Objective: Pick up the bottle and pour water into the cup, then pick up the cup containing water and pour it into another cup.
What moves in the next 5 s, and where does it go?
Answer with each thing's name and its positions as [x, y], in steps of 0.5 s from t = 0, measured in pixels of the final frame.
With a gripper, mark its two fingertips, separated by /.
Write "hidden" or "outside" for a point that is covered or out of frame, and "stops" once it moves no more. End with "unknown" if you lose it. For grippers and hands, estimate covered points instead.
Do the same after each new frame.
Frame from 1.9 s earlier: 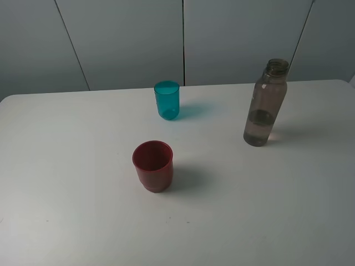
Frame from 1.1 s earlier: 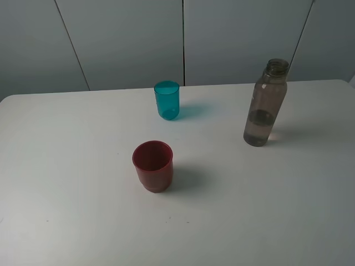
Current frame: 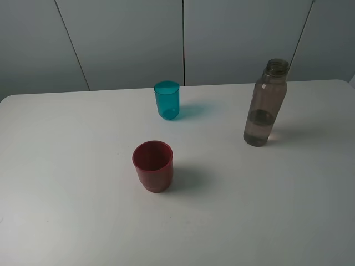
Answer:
black robot gripper: outside outside outside outside [282, 119]/[284, 115] [272, 131]/[293, 119] [259, 134]/[287, 119] [249, 128]/[277, 114] [246, 120]/[273, 108] [243, 114]/[271, 103] [238, 109]/[265, 99]

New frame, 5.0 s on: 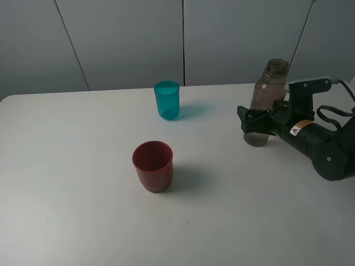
smoky transparent bottle: [266, 104] [266, 104] [266, 103] [265, 102] [266, 101] [257, 91] [238, 73] [219, 60] [217, 54] [216, 56] [212, 62]
black robot gripper: [238, 109]/[265, 99] [239, 107]/[265, 97] [239, 104]/[265, 95] [240, 103]/[263, 95] [243, 103]/[262, 96] [235, 93]/[254, 87] [219, 77]/[238, 71] [203, 65]/[221, 58] [201, 65]/[218, 51] [204, 69]/[219, 50] [200, 79]/[212, 53]

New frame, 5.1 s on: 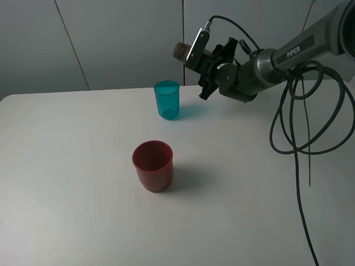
smoky transparent bottle: [211, 63] [211, 61] [209, 61] [208, 60] [209, 59] [209, 57] [207, 55] [205, 54] [202, 53] [200, 52] [198, 51]
black robot gripper: [200, 81]/[210, 53] [203, 80]/[209, 50] [204, 80]/[205, 48] [206, 78]/[202, 47] [207, 77]/[201, 46] [209, 75]/[199, 45] [209, 73]/[198, 44] [208, 71]/[195, 43] [207, 70]/[191, 42] [205, 68]/[188, 41] [204, 67]/[187, 41]

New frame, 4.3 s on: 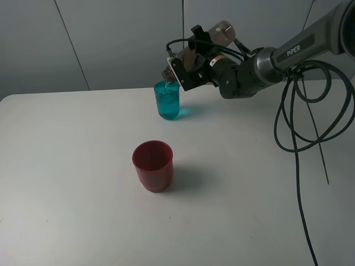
smoky transparent bottle: [200, 52] [199, 52] [198, 51] [196, 50] [200, 48] [204, 44] [209, 42] [246, 55] [266, 61] [262, 68] [256, 73]
black robot gripper: [206, 69]/[189, 42] [205, 68]/[187, 41] [204, 67]/[186, 41] [203, 66]/[184, 41] [200, 63]/[193, 38] [197, 61]/[203, 35] [196, 59]/[211, 36] [229, 61]/[247, 53] [247, 64]/[265, 58] [242, 71]/[260, 65] [236, 77]/[256, 70]

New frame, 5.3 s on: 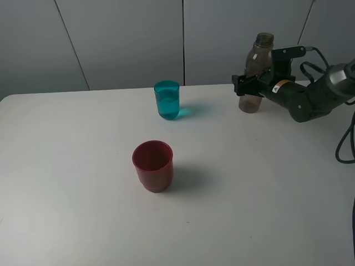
black robot gripper: [232, 78]/[258, 69] [231, 89]/[258, 77] [231, 99]/[258, 85] [212, 104]/[240, 86] [184, 101]/[210, 83] [166, 106]/[190, 88] [162, 108]/[185, 91] [160, 113]/[183, 96] [158, 113]/[180, 97] [154, 111]/[176, 95] [151, 105]/[173, 91]

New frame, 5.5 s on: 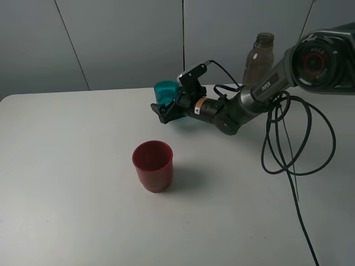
black robot gripper: [150, 105]/[172, 90] [149, 105]/[171, 91] [148, 105]/[171, 90] [148, 104]/[170, 91] [149, 103]/[169, 91] [150, 102]/[169, 91] [150, 101]/[169, 91] [150, 100]/[169, 87] [152, 106]/[172, 87] [150, 109]/[171, 87] [148, 112]/[170, 87]

